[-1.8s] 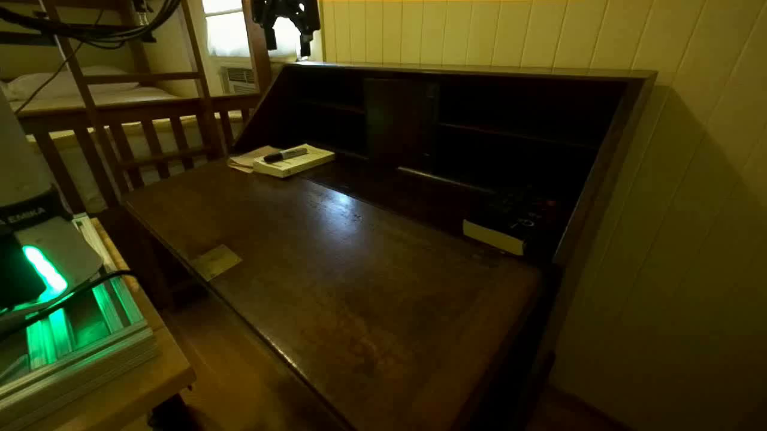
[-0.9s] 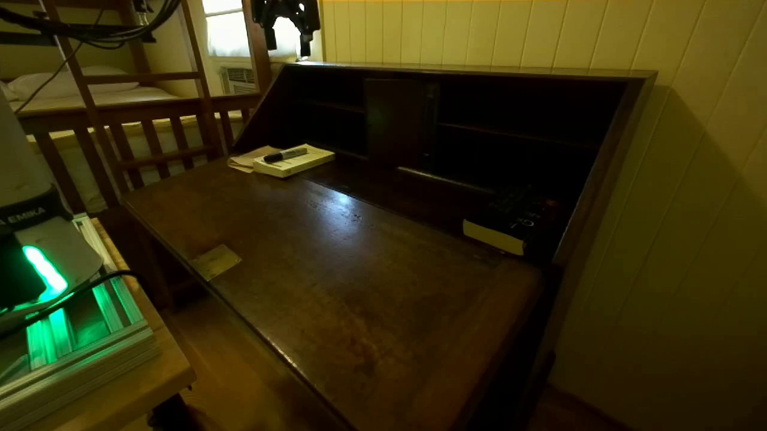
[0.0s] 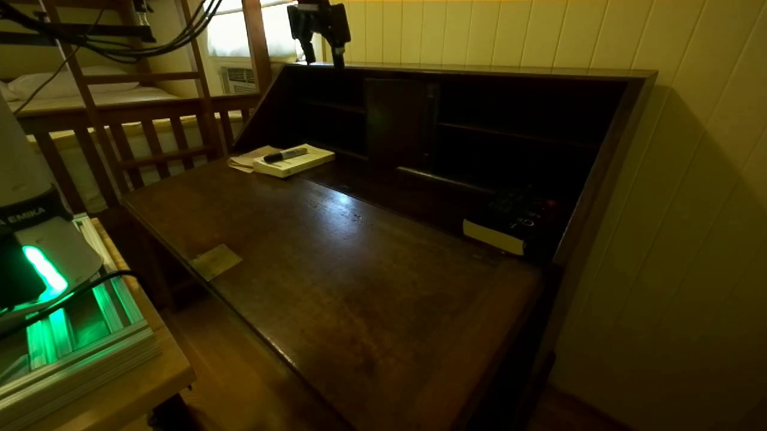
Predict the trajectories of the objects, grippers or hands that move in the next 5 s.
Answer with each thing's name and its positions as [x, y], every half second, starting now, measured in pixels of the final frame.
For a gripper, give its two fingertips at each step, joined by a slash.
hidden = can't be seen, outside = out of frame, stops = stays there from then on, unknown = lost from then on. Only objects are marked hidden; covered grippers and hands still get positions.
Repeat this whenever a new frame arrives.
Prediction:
small dark wooden door: [397, 122] [397, 122] [397, 122] [397, 122] [397, 122] [397, 122] [397, 124] [398, 127] [407, 132] [413, 134] [413, 134]
gripper: [339, 67]/[313, 63] [368, 88]/[345, 83] [370, 87]/[348, 83] [377, 84]/[356, 77] [383, 81]/[363, 73] [389, 87]/[369, 79] [388, 92]/[370, 85] [402, 99]/[380, 98] [421, 91]/[395, 97] [424, 77]/[400, 85] [403, 49]/[377, 53]

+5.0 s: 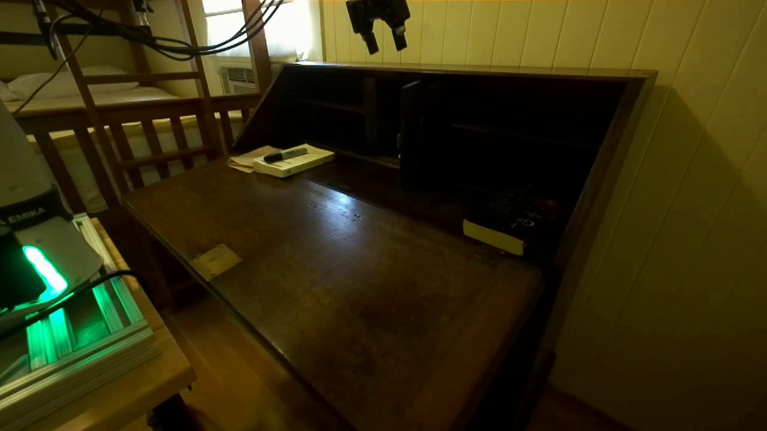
gripper: [403, 49]/[377, 53] [386, 62]/[355, 62] [371, 82]/[337, 80] [371, 82]/[337, 79] [380, 86]/[347, 87] [384, 98]/[352, 102] [392, 108]/[362, 114] [397, 110]/[368, 118] [402, 115]/[375, 125] [407, 116]/[380, 127] [409, 113]/[383, 127]

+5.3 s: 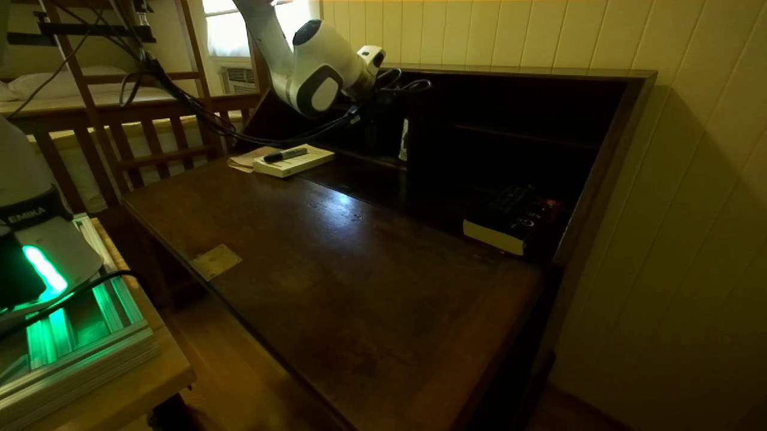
gripper: [410, 113]/[385, 127] [411, 114]/[386, 128] [412, 115]/[387, 127] [409, 121]/[383, 131] [409, 122]/[382, 129] [398, 124]/[371, 129] [386, 130]/[357, 133] [385, 120]/[356, 125] [390, 124]/[363, 130] [397, 122]/[370, 127] [403, 117]/[376, 122]

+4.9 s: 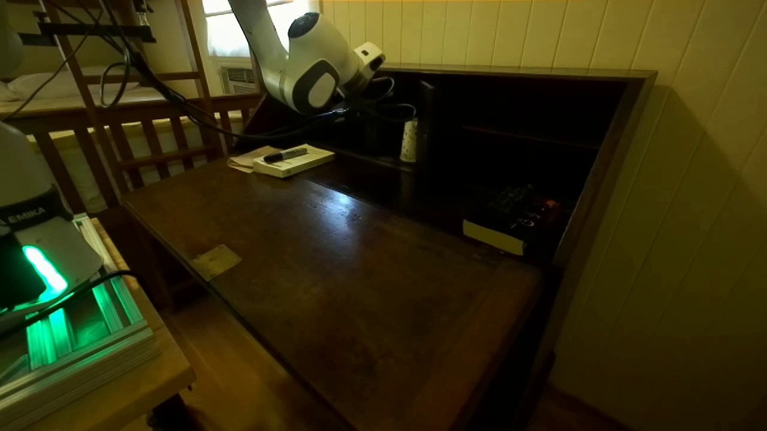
gripper: [402, 117]/[375, 122] [407, 118]/[380, 123] [411, 115]/[385, 119] [412, 116]/[386, 120] [413, 121]/[387, 123] [413, 122]/[386, 122] [405, 122]/[378, 122] [386, 127]/[358, 125] [381, 131]/[352, 130] [384, 126]/[354, 128] [396, 119]/[366, 126]

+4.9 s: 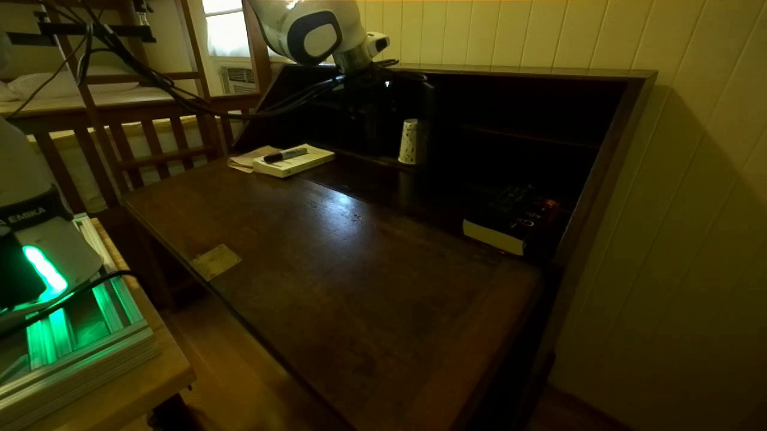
gripper: [393, 119]/[363, 125] [402, 119]/[373, 126] [407, 118]/[379, 125] [407, 122]/[382, 128] [404, 124]/[388, 128] [408, 108]/[381, 118] [409, 116]/[381, 124] [409, 117]/[381, 123] [410, 119]/[387, 124] [406, 119]/[398, 121] [403, 122]/[395, 124]

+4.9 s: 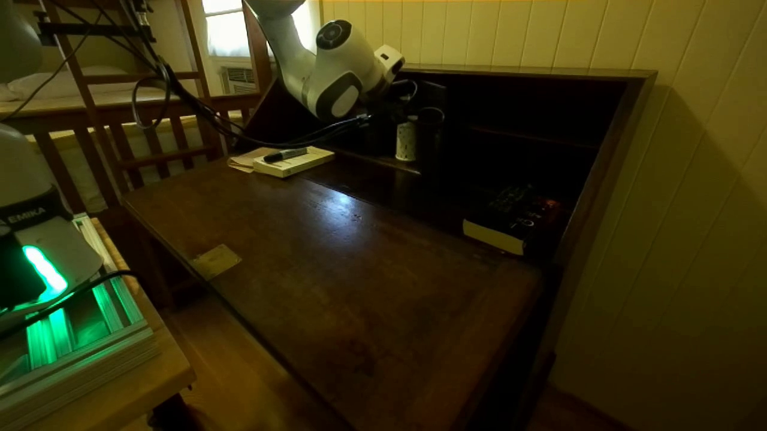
dotted white paper cup: [407, 138] [408, 140] [408, 141] [399, 140] [382, 138] [365, 135] [356, 129] [359, 115] [362, 101] [369, 71] [378, 38]
gripper: [404, 121]/[396, 123] [404, 125]/[395, 127] [399, 128]/[398, 128] [391, 125]/[389, 126] [372, 119]/[371, 119] [351, 117]/[350, 117] [345, 124]/[344, 124] [343, 120]/[341, 120] [353, 87]/[352, 87] [362, 54]/[361, 55] [368, 25]/[367, 25]

